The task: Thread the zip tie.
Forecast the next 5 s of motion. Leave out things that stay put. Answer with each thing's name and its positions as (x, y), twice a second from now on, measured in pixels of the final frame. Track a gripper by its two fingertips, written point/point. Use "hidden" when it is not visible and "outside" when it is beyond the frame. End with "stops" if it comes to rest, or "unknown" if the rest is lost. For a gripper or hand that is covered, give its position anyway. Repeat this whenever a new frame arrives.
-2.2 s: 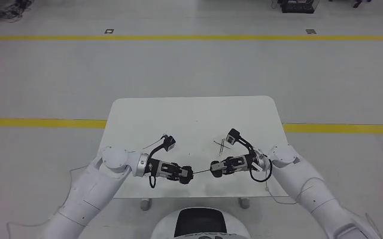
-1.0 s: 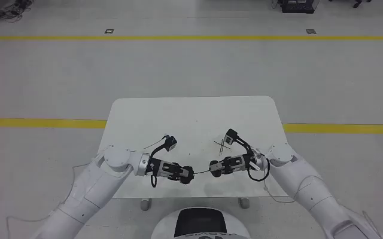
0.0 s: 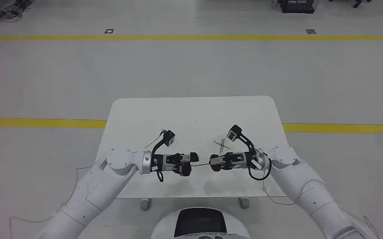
black zip tie: (201, 164) (200, 163) (198, 161) (196, 160) (197, 160) (196, 158) stops
robot's left gripper: (190, 169)/(197, 157) (192, 162)/(197, 148) (193, 164)/(198, 147) (195, 165)/(199, 146) (197, 164)/(201, 148) (201, 160)/(203, 152) (202, 158)/(203, 155) stops
robot's right gripper: (209, 162)/(209, 163) (207, 161)/(207, 161) (206, 160)/(206, 160) (204, 158)/(204, 158) (206, 158)/(206, 158) (205, 157)/(205, 157) stops

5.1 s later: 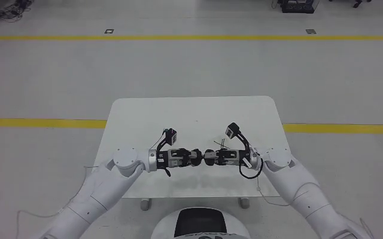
black zip tie: (194, 157) (192, 154) (183, 142) (174, 138) stops
robot's left gripper: (202, 156)/(202, 155) (202, 155)/(202, 155) (189, 136)/(189, 136) (182, 134)/(182, 134) stops
robot's right gripper: (203, 156)/(203, 156) (214, 146)/(211, 158) (215, 146)/(211, 158) (215, 143)/(214, 155) (214, 138)/(229, 150) (215, 135)/(236, 146) (211, 137)/(235, 144) (211, 141)/(240, 138) (207, 144)/(235, 143) (205, 144)/(234, 143) (209, 145)/(232, 144)

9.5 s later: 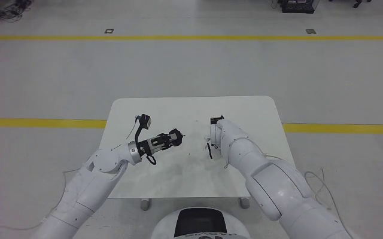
robot's right gripper: (215, 146)/(226, 146) (217, 148)/(226, 147) (218, 148)/(225, 148) (219, 149)/(224, 149) (222, 149)/(222, 149) (221, 144)/(221, 144) (217, 136)/(217, 136) (214, 132)/(214, 132) (211, 128)/(212, 128) (208, 122)/(209, 122) (209, 120)/(209, 120)

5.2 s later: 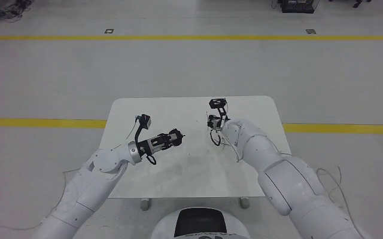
black zip tie: (208, 121) (212, 129) (215, 137) (215, 135) (216, 134) (214, 135) (212, 130) (203, 127) (203, 124) (202, 122) (203, 121)
robot's right gripper: (207, 120)/(208, 120) (216, 143)/(216, 143) (215, 136)/(215, 136) (215, 135)/(215, 135) (216, 133)/(216, 133) (214, 134)/(214, 134) (212, 128)/(212, 128) (204, 125)/(204, 125) (205, 121)/(205, 121) (201, 121)/(202, 121) (205, 119)/(206, 119)

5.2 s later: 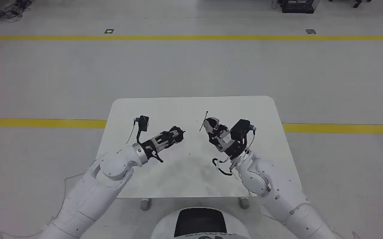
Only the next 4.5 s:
black zip tie: (204, 121) (202, 119) (194, 117) (191, 118) (190, 120) (188, 119) (186, 119) stops
robot's right gripper: (204, 120)/(205, 120) (204, 118)/(204, 118) (193, 116)/(193, 116) (192, 116)/(192, 116) (189, 119)/(190, 119) (190, 118)/(190, 118) (186, 118)/(187, 118) stops

